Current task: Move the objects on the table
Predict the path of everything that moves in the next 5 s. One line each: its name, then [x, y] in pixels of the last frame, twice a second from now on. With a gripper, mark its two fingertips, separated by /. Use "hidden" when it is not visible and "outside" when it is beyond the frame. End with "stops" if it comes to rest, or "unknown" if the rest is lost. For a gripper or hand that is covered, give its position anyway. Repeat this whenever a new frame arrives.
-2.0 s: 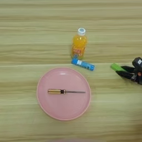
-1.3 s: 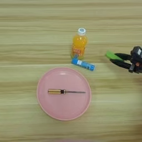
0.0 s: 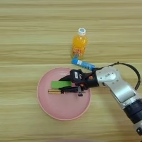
green rectangular block: [61, 85] [62, 83] [62, 82] stops
orange juice bottle: [79, 45] [79, 45] [79, 45] [79, 45] [79, 45] [79, 45] [79, 45] [79, 45] [79, 44] [80, 44] [79, 37]
black two-finger gripper: [58, 89]/[59, 81] [60, 87]/[60, 79] [62, 82]/[63, 68] [64, 63]/[70, 42] [63, 37]/[77, 13] [72, 28]/[89, 13] [73, 33]/[88, 22] [70, 40]/[84, 31] [70, 42]/[83, 33] [71, 43]/[82, 35] [70, 37]/[81, 28]

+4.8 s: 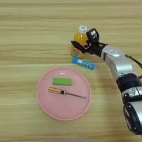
orange juice bottle: [79, 42] [78, 30] [71, 36] [66, 55] [66, 76] [65, 86] [65, 90] [64, 91] stops
black two-finger gripper: [71, 41]/[82, 33] [68, 30]/[79, 21] [60, 39]/[69, 24] [56, 62]/[60, 41] [57, 86]/[56, 63] [58, 95]/[56, 74] [57, 98]/[56, 78] [57, 101]/[55, 80] [57, 104]/[55, 77] [58, 97]/[55, 65] [76, 59]/[78, 28]

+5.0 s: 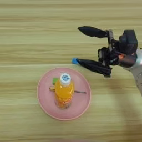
blue glue stick: [83, 64] [83, 64] [83, 64] [83, 64] [83, 64] [83, 64] [82, 63] [78, 51] [71, 51] [66, 64] [66, 72]
black two-finger gripper: [76, 59]/[78, 28] [81, 57]/[87, 34] [85, 54]/[95, 40] [84, 63]/[93, 49] [83, 72]/[91, 58] [83, 70]/[89, 61] [83, 67]/[87, 61] [78, 56]/[82, 49] [71, 57]/[75, 49] [68, 70]/[70, 61] [67, 76]/[69, 68]

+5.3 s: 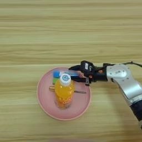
green rectangular block: [62, 82] [62, 83] [62, 83] [62, 83] [62, 83] [63, 79] [69, 69] [71, 66] stops
orange juice bottle: [64, 92] [64, 92] [64, 92] [64, 92] [65, 91] [66, 87] [70, 74] [72, 70] stops
blue glue stick: [66, 74] [66, 78] [66, 78] [66, 78] [66, 77] [67, 75] [73, 66] [75, 63] stops
yellow-handled screwdriver: [67, 91] [67, 91] [67, 91] [67, 91] [68, 90] [69, 87] [73, 77] [75, 73] stops
pink round plate: [64, 94] [64, 94] [64, 94] [64, 94] [64, 93] [65, 89] [70, 78] [72, 74] stops
black two-finger gripper: [67, 78]/[69, 69] [67, 79]/[69, 65] [67, 63]/[74, 46] [70, 67]/[78, 51] [70, 72]/[78, 55] [72, 69]/[80, 52] [78, 61]/[89, 46] [79, 52]/[91, 38] [76, 31]/[92, 15] [73, 28]/[87, 8] [69, 45]/[79, 23]

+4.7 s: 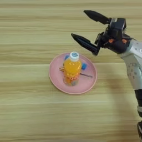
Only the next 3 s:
orange juice bottle: [72, 70] [72, 70] [72, 70] [72, 69] [75, 62] [81, 47] [88, 32]
black two-finger gripper: [71, 33]/[84, 11] [67, 53]/[75, 32] [65, 68]/[71, 46] [65, 73]/[69, 54] [68, 65]/[73, 50] [74, 48]/[82, 35] [80, 31]/[90, 21]

